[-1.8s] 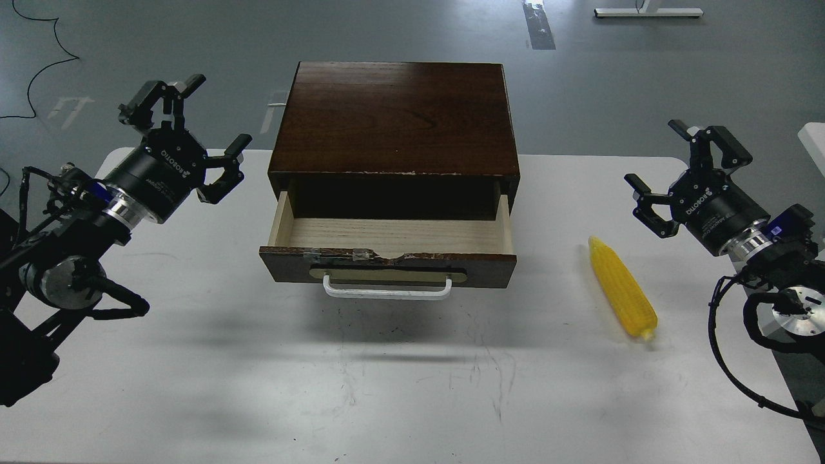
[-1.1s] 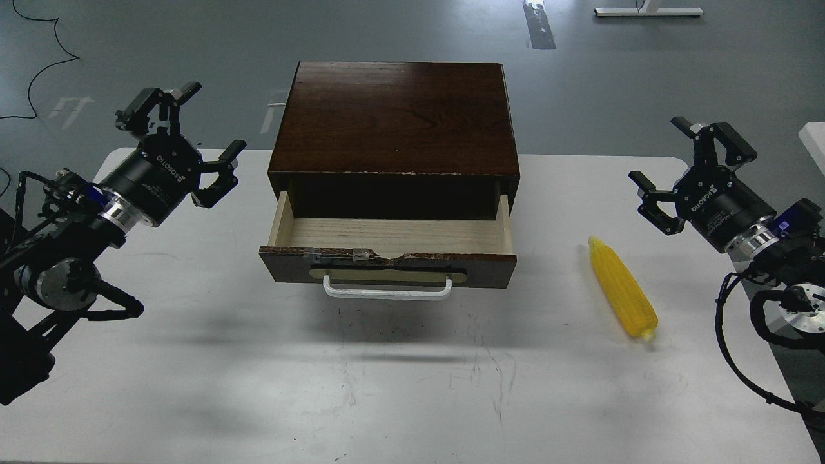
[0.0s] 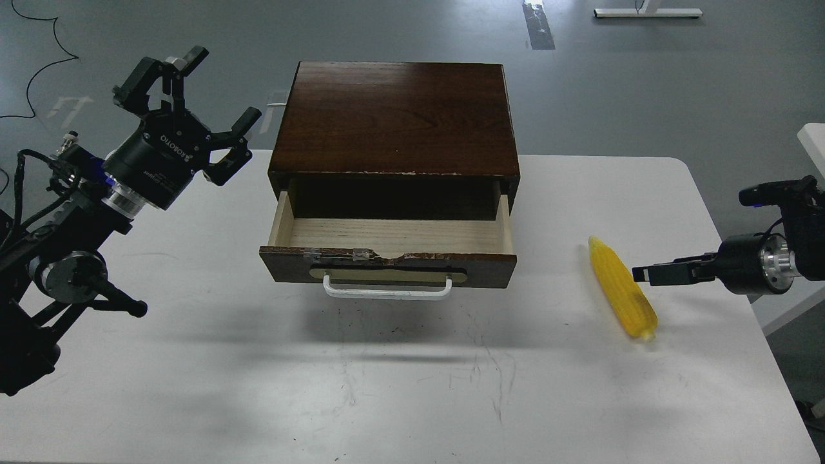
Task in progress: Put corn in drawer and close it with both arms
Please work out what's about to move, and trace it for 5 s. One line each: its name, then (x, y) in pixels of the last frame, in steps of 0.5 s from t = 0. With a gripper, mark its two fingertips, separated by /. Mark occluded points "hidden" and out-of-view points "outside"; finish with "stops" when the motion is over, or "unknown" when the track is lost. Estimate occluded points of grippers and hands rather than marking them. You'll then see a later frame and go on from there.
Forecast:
yellow corn cob: (624, 289) (624, 289) (623, 237) (605, 128) (486, 156) (428, 191) (428, 210) (425, 230) (423, 242) stops
robot's left gripper: (200, 56)/(254, 112) (197, 54)/(252, 110) (195, 53)/(250, 109) (193, 46)/(249, 104) (176, 26)/(235, 88) (169, 20)/(229, 84) (169, 20)/(229, 84) (169, 20)/(229, 84) (176, 23)/(236, 86) (280, 47)/(308, 103) (504, 238)/(504, 238)
robot's right gripper: (627, 268)/(666, 263) (595, 286)/(631, 281) (615, 294)/(615, 294) (591, 128)/(591, 128) (444, 144)/(444, 144) (444, 214)/(445, 208) (430, 235)/(436, 196) (404, 178)/(431, 132) (606, 45)/(613, 92) (682, 141)/(659, 192) (681, 162)/(657, 210)

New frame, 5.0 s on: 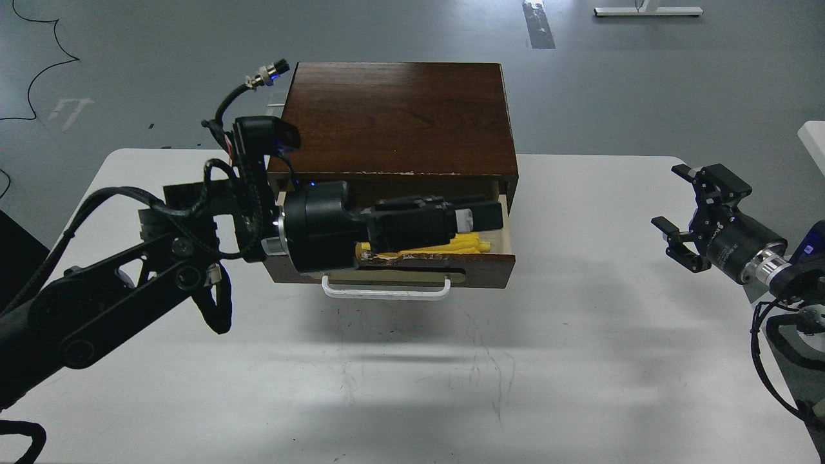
yellow corn cob: (423, 242) (423, 242) (423, 242) (423, 242) (422, 239) (421, 232) (421, 223) (421, 212) (421, 206) hidden hidden
wooden drawer with white handle: (391, 236) (391, 236) (391, 236) (391, 236) (391, 232) (391, 225) (391, 217) (392, 206) (392, 195) (394, 185) (394, 179)
robot's left gripper: (495, 216)/(493, 215) (476, 315)/(476, 315) (436, 320)/(436, 320) (410, 315)/(410, 315) (404, 309)/(404, 309) (398, 297)/(398, 297) (390, 288)/(390, 288) (382, 277)/(382, 277) (377, 261)/(377, 261) (383, 246)/(383, 246) (383, 239)/(383, 239)
robot's right gripper: (680, 160)/(657, 209) (681, 168)/(658, 217) (685, 136)/(649, 186) (685, 141)/(650, 191) (688, 141)/(652, 191) (688, 144)/(653, 194) (686, 149)/(651, 198) (686, 152)/(652, 201) (686, 156)/(652, 204) (687, 156)/(653, 205) (694, 158)/(659, 207)

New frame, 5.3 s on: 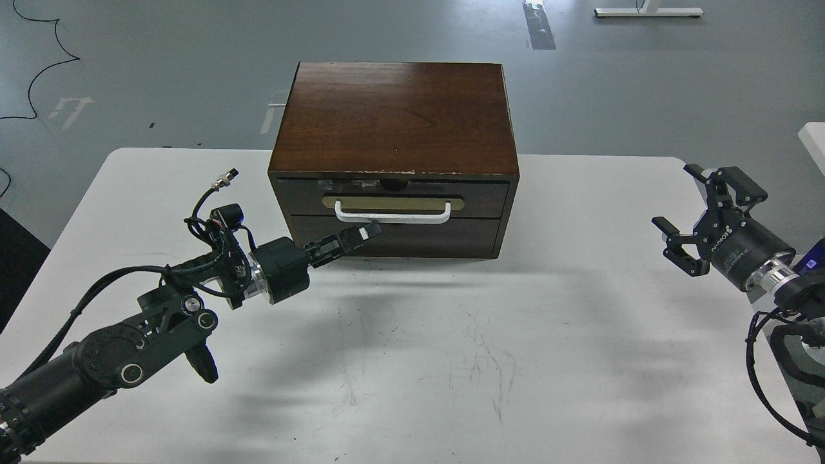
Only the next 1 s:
robot's left gripper: (381, 234)/(381, 234) (397, 270)/(389, 277) (284, 166)/(302, 210)

